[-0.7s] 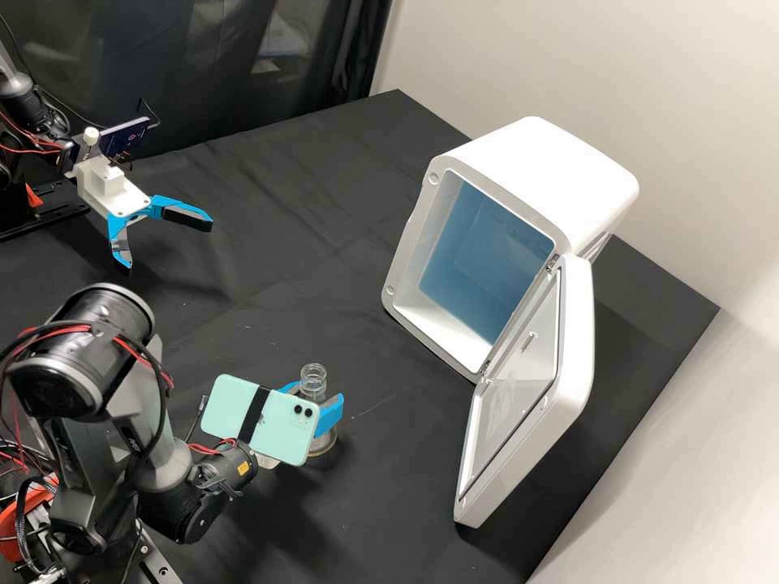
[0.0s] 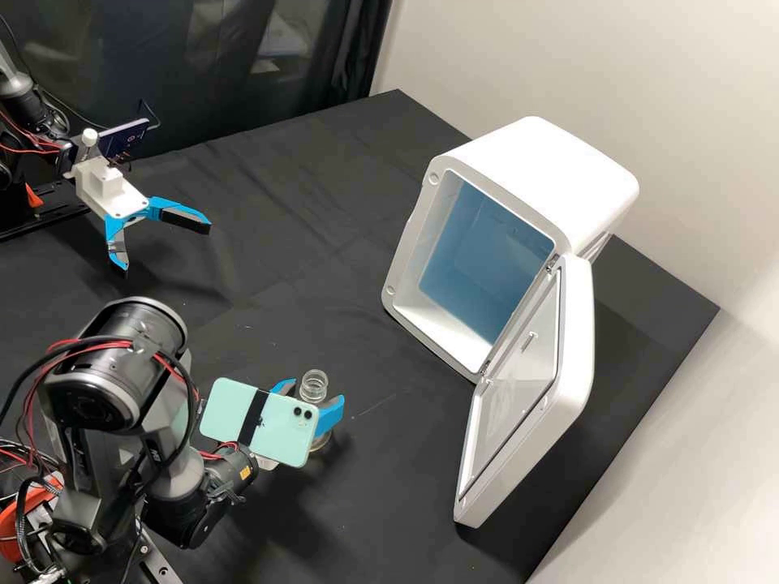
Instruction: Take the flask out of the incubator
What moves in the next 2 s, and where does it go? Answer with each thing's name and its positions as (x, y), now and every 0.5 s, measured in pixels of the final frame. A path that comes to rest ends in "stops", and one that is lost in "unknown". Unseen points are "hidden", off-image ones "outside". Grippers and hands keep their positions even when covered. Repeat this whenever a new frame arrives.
robot's right gripper: (317, 426) (318, 429) (331, 432) (373, 451) unknown

